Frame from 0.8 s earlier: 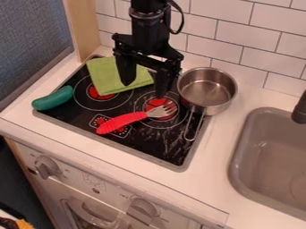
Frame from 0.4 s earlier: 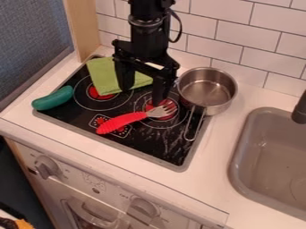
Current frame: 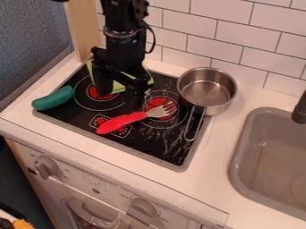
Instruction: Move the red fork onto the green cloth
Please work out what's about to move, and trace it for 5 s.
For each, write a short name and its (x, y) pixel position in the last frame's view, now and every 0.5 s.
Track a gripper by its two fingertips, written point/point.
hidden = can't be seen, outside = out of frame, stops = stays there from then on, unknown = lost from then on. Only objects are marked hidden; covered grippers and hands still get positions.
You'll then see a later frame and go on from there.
red-handled fork: (135, 117) (135, 117) (135, 117) (135, 117) (135, 117) (125, 115) (117, 71) (115, 61) (114, 65) (114, 68) (114, 69)
black robot gripper: (104, 95)/(133, 112) (114, 106)/(131, 132) (125, 107)/(136, 135) (131, 109)/(139, 136) (133, 114)/(139, 132) (125, 114)/(128, 126) (118, 71)/(120, 80) (115, 61)/(117, 70) (113, 65)/(115, 73) (111, 64)/(117, 78) (106, 57)/(116, 74)

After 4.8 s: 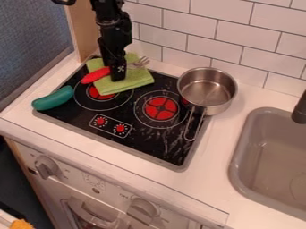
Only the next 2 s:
black robot gripper: (109, 64)/(119, 80) (102, 48)/(112, 63) (94, 31)/(106, 46) stops

